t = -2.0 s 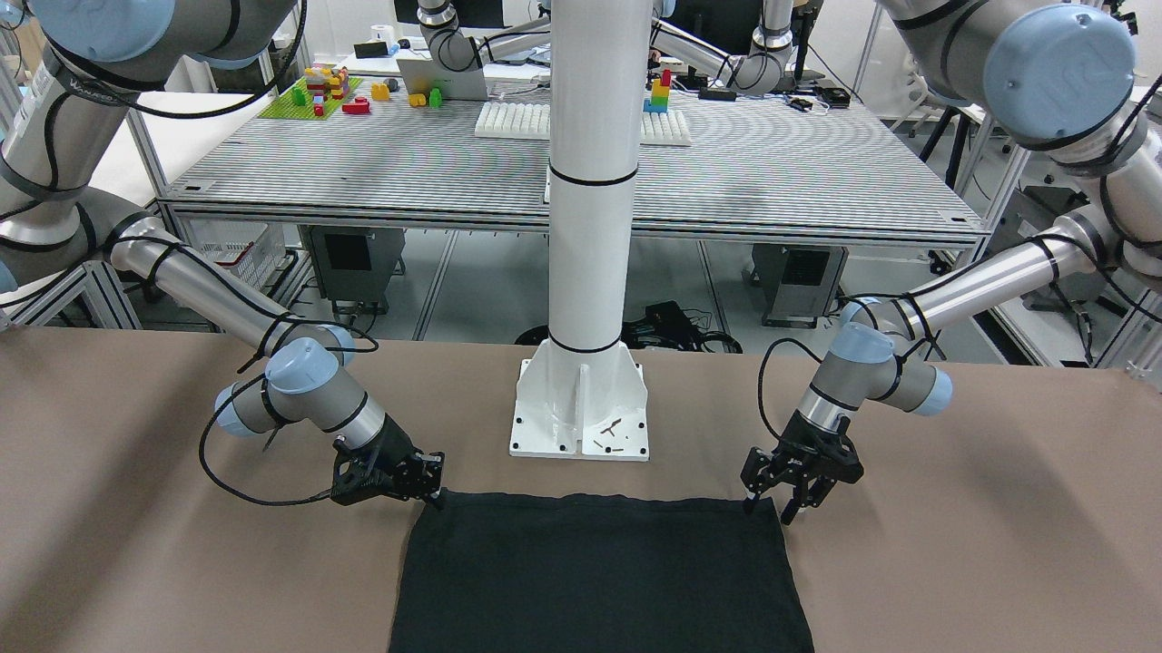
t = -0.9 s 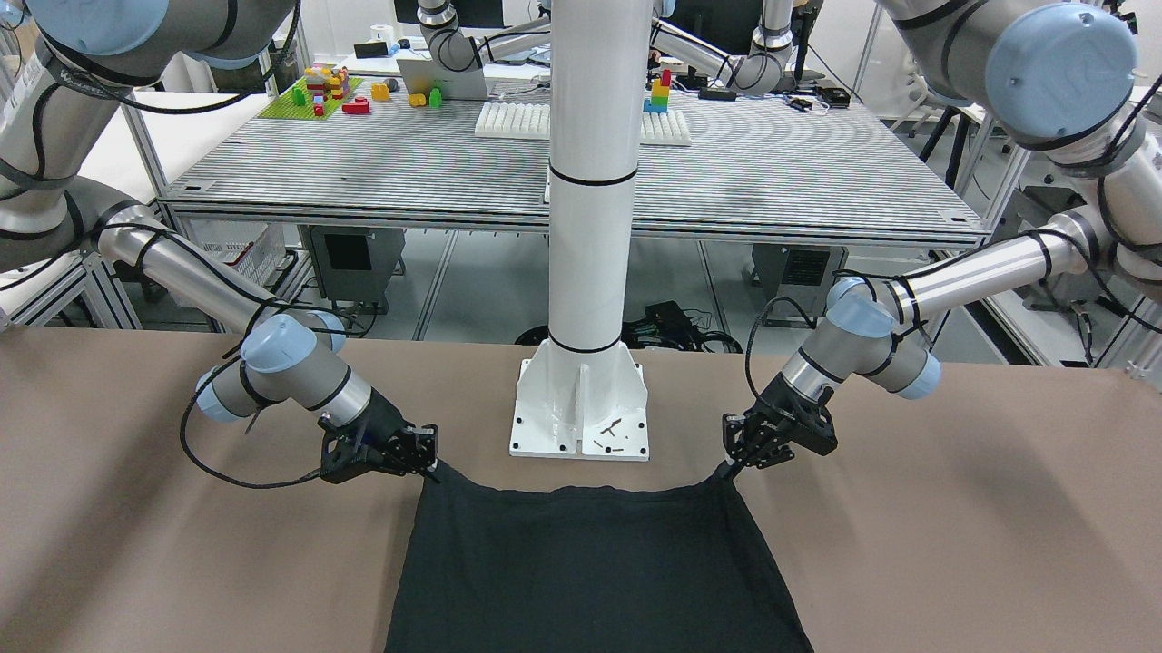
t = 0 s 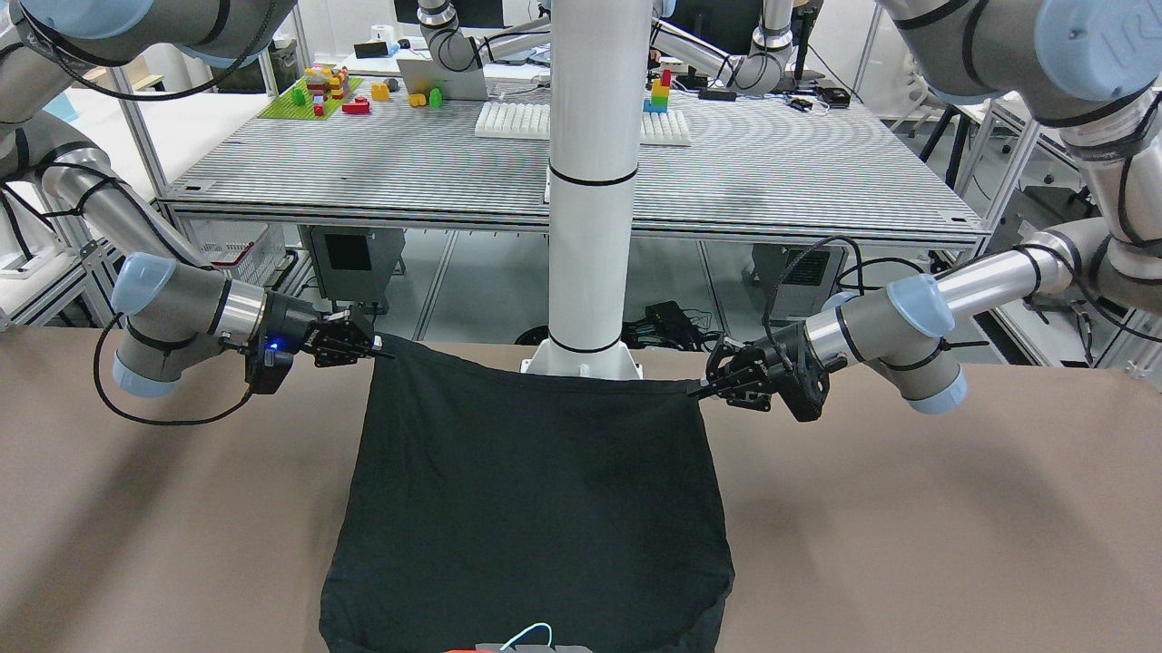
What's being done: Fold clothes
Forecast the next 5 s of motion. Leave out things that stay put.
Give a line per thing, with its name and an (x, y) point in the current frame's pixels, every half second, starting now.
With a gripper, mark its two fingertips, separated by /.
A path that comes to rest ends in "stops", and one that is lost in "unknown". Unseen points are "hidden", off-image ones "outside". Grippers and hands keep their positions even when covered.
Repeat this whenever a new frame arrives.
black garment: (532, 511) (531, 543) (531, 573) (534, 599) (535, 621) (532, 624) stops
left gripper: (385, 350)/(383, 355) (359, 416)/(356, 421) (332, 475)/(328, 481) (306, 522)/(300, 528) (285, 559)/(278, 566) outside outside outside outside (288, 646)/(255, 649) (308, 629)/(275, 634)
right gripper: (694, 390)/(695, 395) (703, 433)/(706, 438) (721, 485)/(725, 490) (752, 555)/(757, 562) (777, 611)/(782, 619) outside outside outside outside outside outside

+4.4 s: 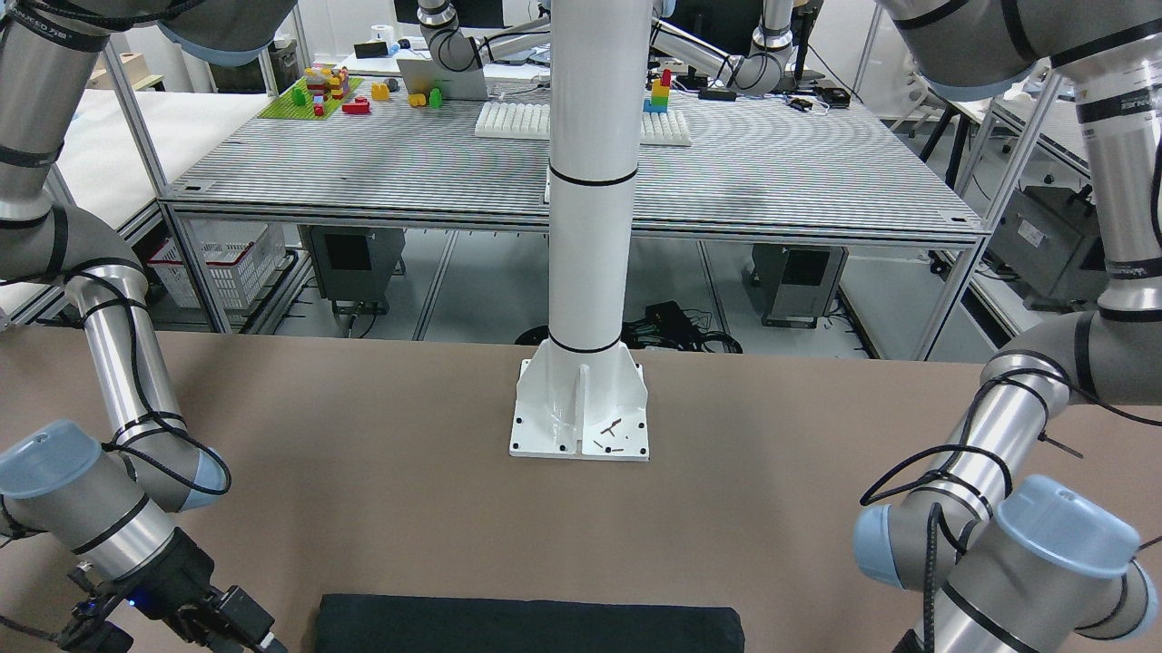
black garment: (527, 629) (527, 629) (527, 629) (527, 629) (527, 629) (523, 613) (520, 597) (518, 582) stops
left gripper: (283, 649)/(251, 651) (304, 633)/(271, 637) (324, 616)/(291, 621) (343, 601)/(314, 607) (354, 597)/(346, 604) (397, 540)/(391, 547) (441, 481)/(436, 487) (475, 435)/(470, 442) (440, 482)/(418, 494) (405, 529)/(367, 546) (376, 561)/(337, 583)

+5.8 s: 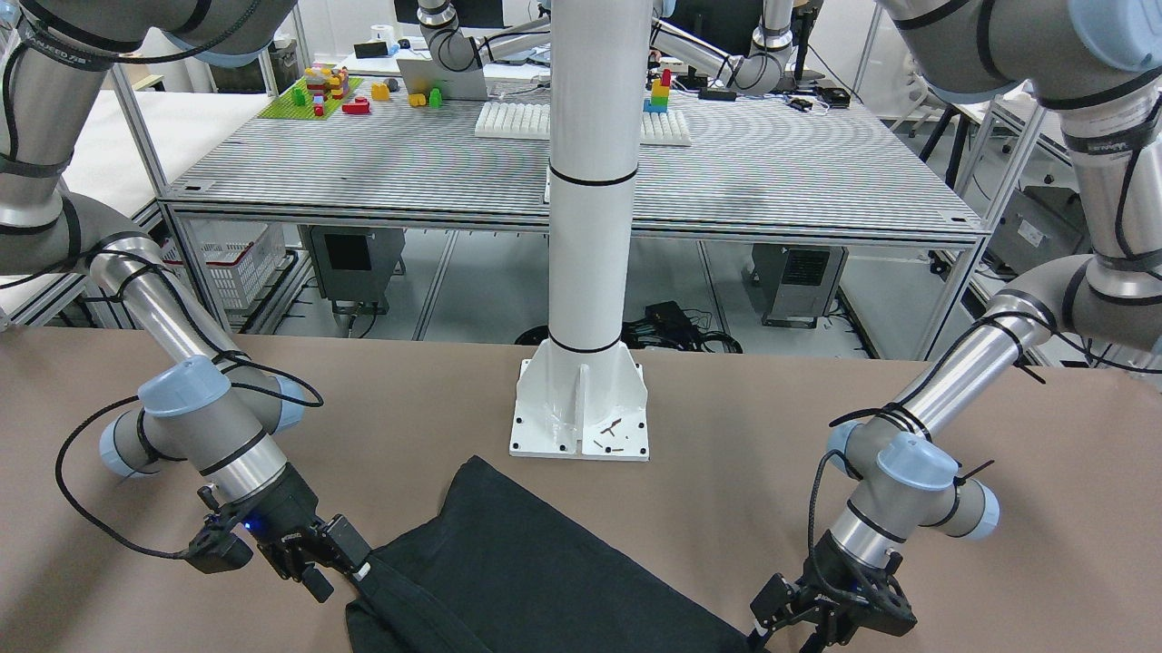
black garment: (521, 586) (532, 588) (542, 589) (553, 591) (561, 597) (570, 603) stops
left gripper: (365, 573)/(327, 597) (370, 579)/(329, 597) (374, 585)/(332, 598) (379, 591)/(334, 599) (399, 588)/(351, 596) (419, 583)/(369, 593) (452, 569)/(395, 582) (504, 538)/(436, 554) (509, 543)/(451, 556) (515, 549)/(466, 559) (515, 551)/(479, 559)

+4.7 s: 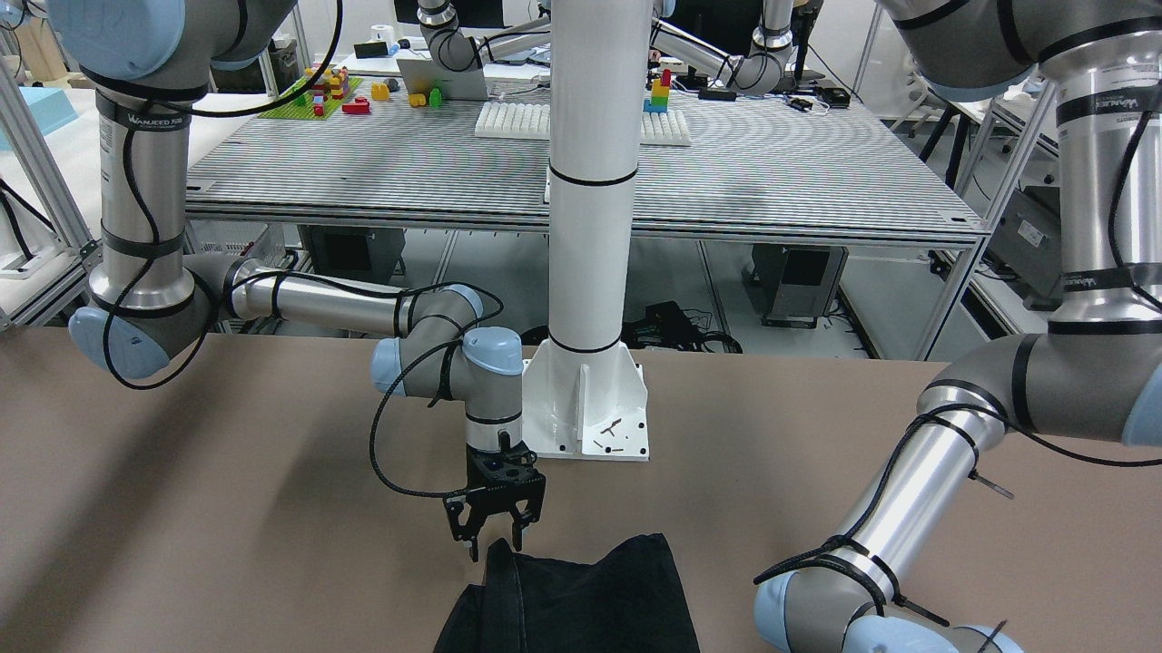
black garment: (576, 608) (576, 608) (576, 608) (574, 608) (572, 608) (571, 606) (569, 603) (559, 598) (548, 592) (536, 587) (521, 583)
left gripper: (517, 551)/(474, 560) (513, 551)/(485, 557) (508, 550)/(495, 553) (495, 556)/(489, 557) (477, 567)/(471, 567) (466, 566)/(460, 566) (457, 561)/(452, 561) (447, 545)/(442, 547) (437, 527)/(431, 530) (425, 509)/(416, 513) (407, 487)/(384, 494)

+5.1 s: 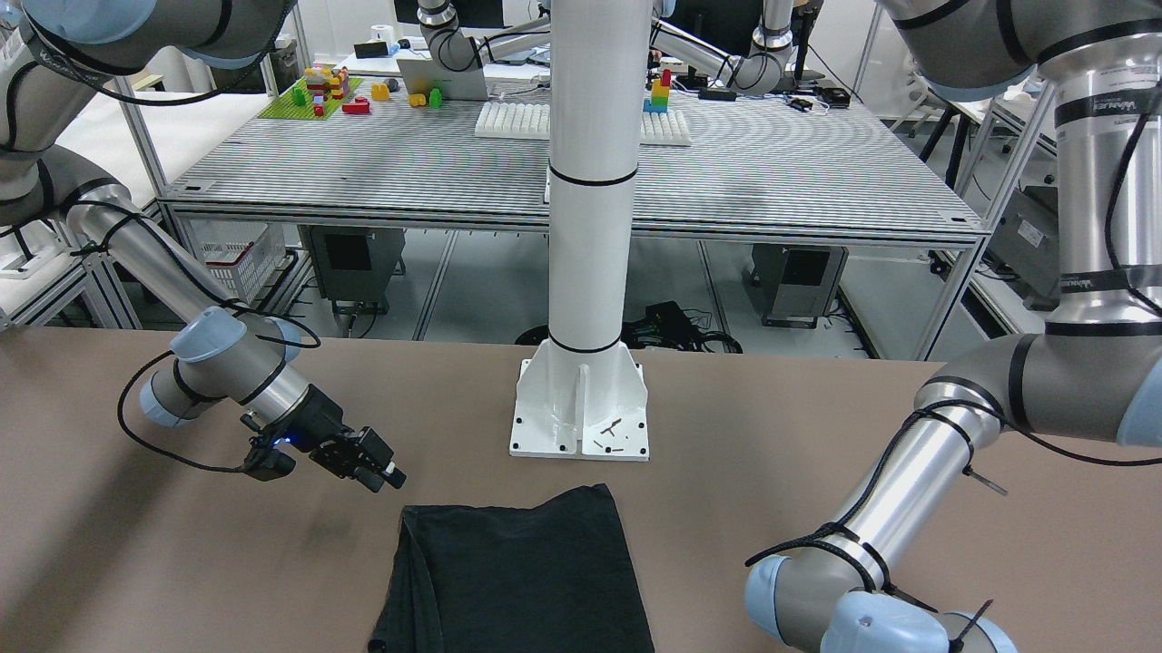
left gripper: (403, 483)/(378, 490) (413, 525)/(376, 528) outside outside outside outside outside outside outside outside outside

